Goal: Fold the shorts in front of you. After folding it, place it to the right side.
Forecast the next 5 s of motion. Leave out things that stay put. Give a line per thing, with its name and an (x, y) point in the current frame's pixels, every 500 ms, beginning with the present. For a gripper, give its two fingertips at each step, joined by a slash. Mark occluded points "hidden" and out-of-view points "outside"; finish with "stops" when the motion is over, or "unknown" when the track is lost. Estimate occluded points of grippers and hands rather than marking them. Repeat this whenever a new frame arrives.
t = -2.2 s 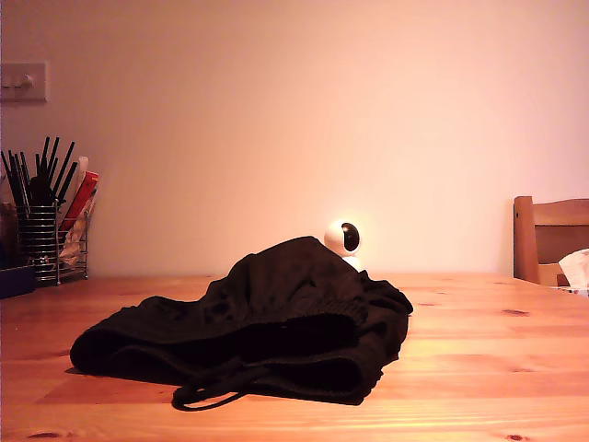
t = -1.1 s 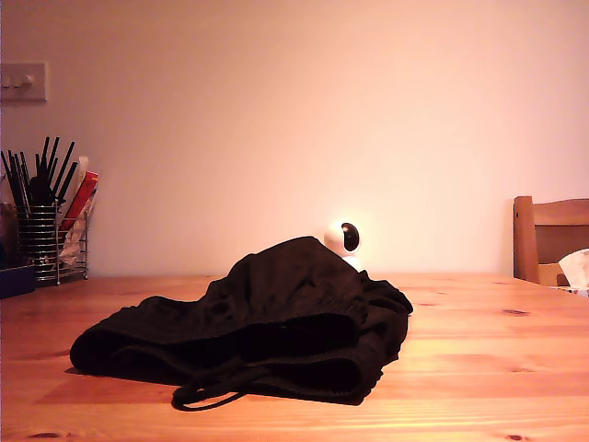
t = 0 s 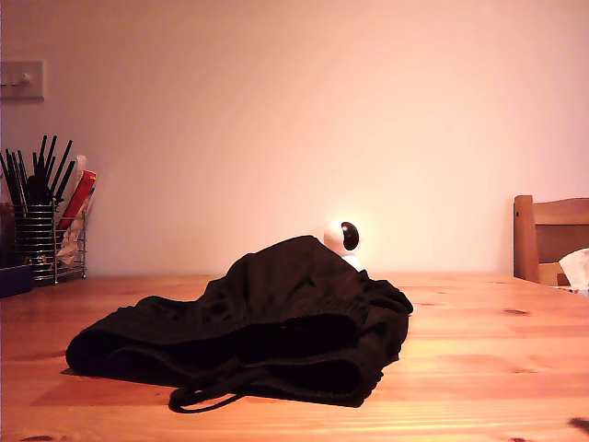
black shorts with white trim: (252, 326) (252, 326) (252, 326) (252, 326) (253, 326) (258, 325) (269, 317) (262, 319) (259, 325) stops
robot's left gripper: outside (22, 159)/(22, 159) (120, 179)/(120, 179) (221, 258)/(225, 276) (232, 323)/(232, 353) (234, 335)/(234, 338) (254, 246)/(254, 247) (225, 254)/(225, 255) (241, 255)/(246, 273) (305, 257)/(300, 283) (318, 279)/(315, 308)
robot's right gripper: outside (555, 138)/(556, 139) (454, 152)/(455, 153) (394, 204)/(404, 209) (391, 197)/(401, 203) (391, 197)/(401, 202) (379, 225)/(389, 230) (345, 287)/(357, 289) (344, 286)/(356, 288) (357, 284)/(369, 286) (356, 282)/(368, 284)

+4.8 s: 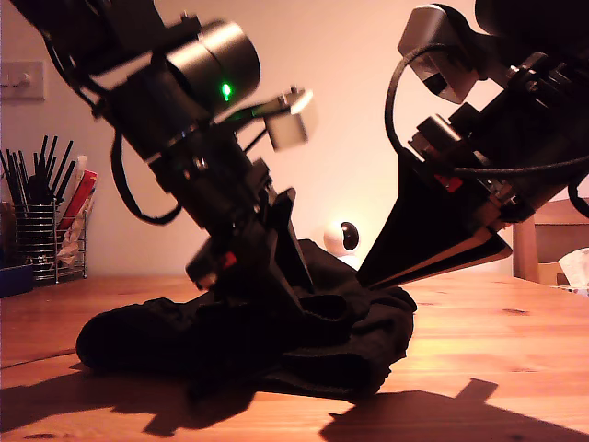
black shorts with white trim: (259, 328) (259, 328) (259, 328) (259, 328) (259, 327) (259, 328) (243, 323) (234, 303) (232, 287) (233, 267) (240, 259)
robot's left gripper: (312, 286)/(307, 315) (316, 285)/(312, 314) (315, 297)/(311, 325) (323, 276)/(325, 301) (311, 272)/(313, 294) (313, 294)/(315, 311) (283, 288)/(283, 289) (258, 164)/(259, 164) (242, 160)/(243, 161) (244, 101)/(245, 101) (272, 93)/(274, 93)
robot's right gripper: (358, 284)/(369, 286) (357, 282)/(368, 284) (358, 284)/(370, 286) (362, 289)/(373, 290) (363, 291)/(373, 291) (361, 288)/(372, 289) (362, 286)/(373, 287) (333, 248)/(348, 250) (301, 282)/(320, 281) (285, 237)/(314, 242) (258, 198)/(288, 206)

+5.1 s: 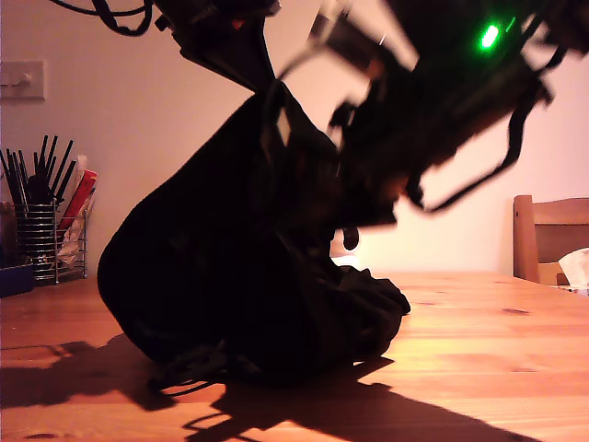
black shorts with white trim: (241, 258) (241, 255) (243, 278) (265, 311) (267, 311) (269, 309) (269, 308) stops
robot's left gripper: (272, 93)/(273, 93) (270, 79)/(271, 79) (224, 126)/(225, 126) (252, 249)/(253, 249) (265, 245)/(271, 242) (199, 279)/(210, 275) (134, 296)/(134, 296) (127, 188)/(127, 188) (103, 268)/(104, 271) (132, 275)/(123, 316) (129, 286)/(122, 326)
robot's right gripper: (256, 223)/(286, 229) (259, 231)/(273, 233) (315, 265)/(317, 265) (375, 272)/(377, 272) (387, 272)/(389, 271) (391, 269)/(392, 269) (385, 261)/(386, 260) (385, 262)/(386, 261) (382, 259)/(384, 258) (377, 255)/(378, 255) (374, 252)/(376, 252)

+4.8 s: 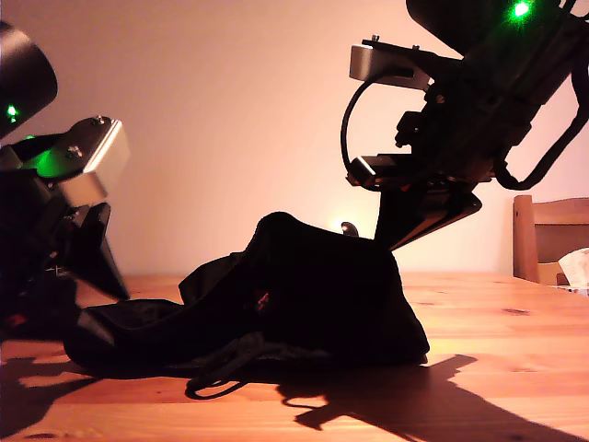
black shorts with white trim: (267, 306) (264, 304) (243, 283) (218, 258) (171, 237) (126, 222) (131, 204) (135, 198) (147, 194) (159, 188) (159, 186)
robot's left gripper: (126, 304)/(115, 348) (115, 301)/(113, 316) (82, 240)/(83, 241) (65, 229)/(66, 229) (60, 57)/(61, 57) (90, 76)/(91, 76) outside outside outside outside outside
robot's right gripper: (375, 253)/(377, 253) (377, 247)/(378, 247) (439, 266)/(440, 266) (463, 247)/(464, 246) (465, 71)/(466, 71) (344, 83)/(347, 84) (243, 151)/(263, 159) (177, 155)/(195, 166) (108, 168)/(141, 184) (124, 186)/(162, 195) (78, 131)/(128, 152)

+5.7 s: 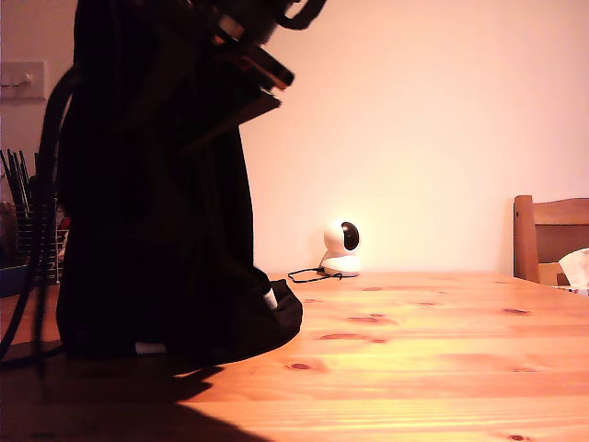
black shorts with white trim: (160, 184) (165, 184) (153, 190) (195, 169) (238, 147) (250, 147) (253, 173) (266, 165) (273, 158) (268, 173) (263, 189)
robot's left gripper: outside outside outside outside outside outside outside outside outside (149, 40)/(150, 41) (145, 82)/(146, 82)
robot's right gripper: (112, 136)/(164, 151) (152, 153)/(198, 158) (228, 179)/(230, 179) (378, 47)/(380, 46) outside outside outside (380, 12)/(382, 12) outside (373, 73)/(375, 73) (362, 113)/(364, 113)

